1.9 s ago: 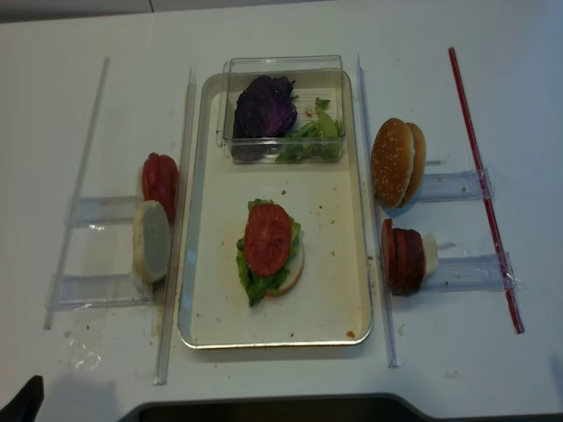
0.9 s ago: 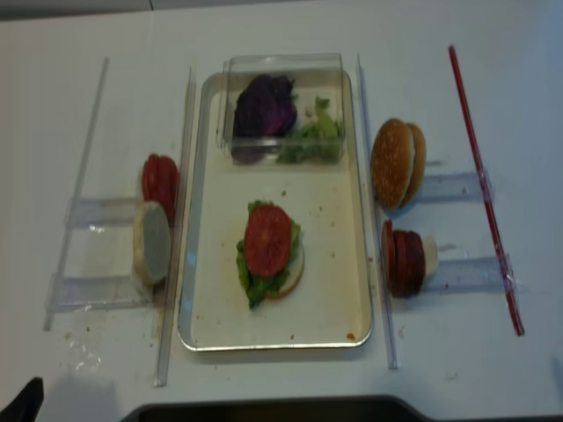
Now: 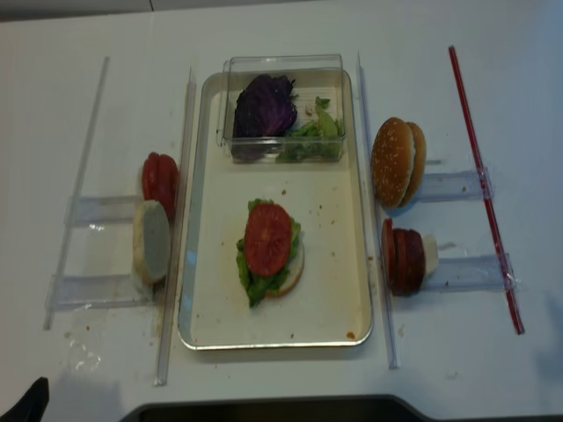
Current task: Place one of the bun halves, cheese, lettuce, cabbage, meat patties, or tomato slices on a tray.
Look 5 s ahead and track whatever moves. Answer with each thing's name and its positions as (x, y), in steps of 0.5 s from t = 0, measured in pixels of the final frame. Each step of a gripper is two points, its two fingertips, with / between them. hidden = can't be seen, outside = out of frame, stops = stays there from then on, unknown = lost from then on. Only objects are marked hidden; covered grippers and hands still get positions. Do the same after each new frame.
right gripper: outside (523, 244)/(526, 249) (495, 236)/(498, 241) (443, 232)/(448, 236) (401, 235)/(407, 238) (385, 245)/(398, 247) (381, 256)/(402, 255) (378, 257)/(409, 252) (373, 255)/(404, 251) (380, 251)/(398, 249) (382, 251)/(392, 251)

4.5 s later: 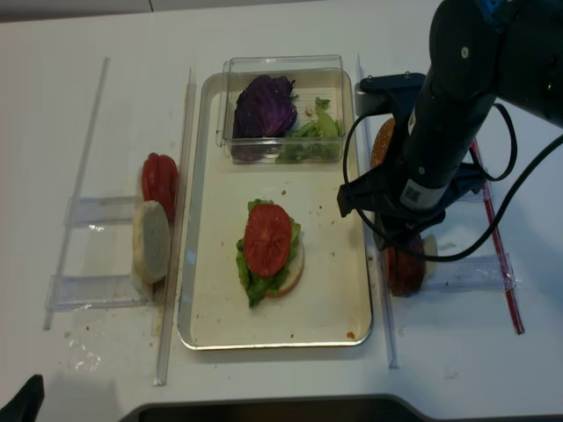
round pink meat slice: (388, 251) (388, 251) (389, 251) (385, 248) (377, 247) (369, 247) (359, 246) (344, 244) (326, 245) (304, 252) (287, 254)
right gripper: (380, 251)/(398, 249) (382, 251)/(391, 251) (384, 250)/(392, 251) (385, 246)/(392, 247) (380, 246)/(387, 247) (374, 246)/(380, 249) (364, 245)/(370, 249) (347, 243)/(352, 247) (329, 243)/(334, 247) (309, 250)/(313, 254) (292, 250)/(296, 255)

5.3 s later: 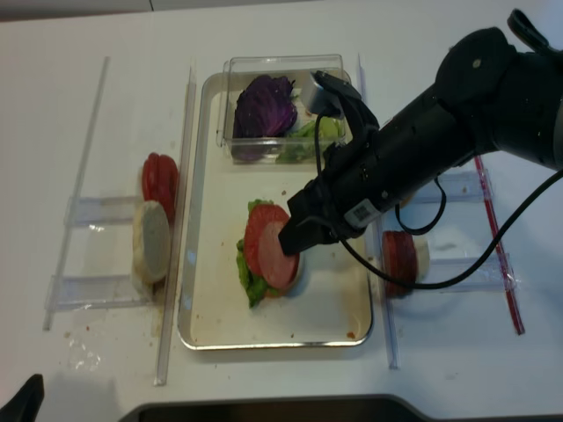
round pink meat slice: (278, 255) (272, 224) (267, 213) (266, 220) (262, 231) (263, 234) (264, 244) (266, 245) stops
right gripper: (282, 250)/(287, 255) (280, 216)/(282, 222) (275, 205)/(278, 211) (274, 212)/(276, 218) (270, 223)/(273, 229) (270, 225)/(273, 231) (271, 234)/(276, 240) (268, 231)/(284, 241) (265, 230)/(292, 242) (270, 235)/(295, 246) (274, 239)/(298, 250)

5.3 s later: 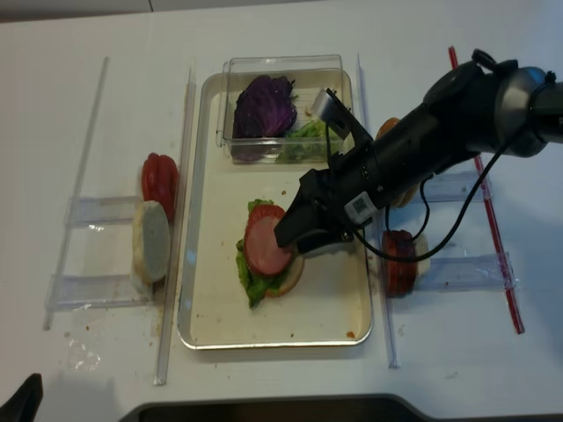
right gripper: (277, 242)/(300, 252) (282, 231)/(307, 239) (286, 212)/(313, 218) (298, 194)/(329, 198) (325, 195)/(358, 194) (350, 181)/(386, 176) (373, 157)/(411, 150) (403, 139)/(441, 131) (439, 119)/(479, 114) (476, 103)/(517, 101) (512, 71)/(548, 72)

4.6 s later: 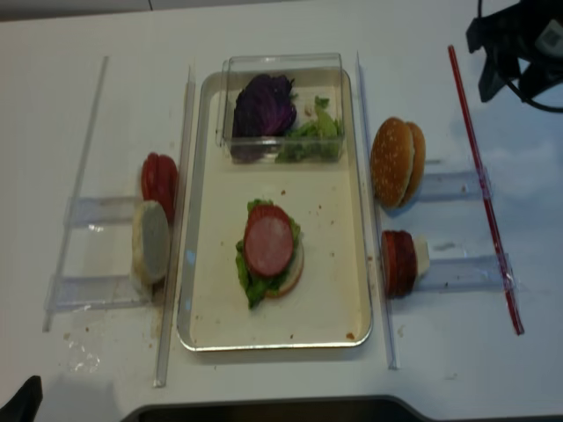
right gripper: (484, 100)/(524, 98) (520, 63)/(555, 65) outside outside outside outside outside outside outside outside outside

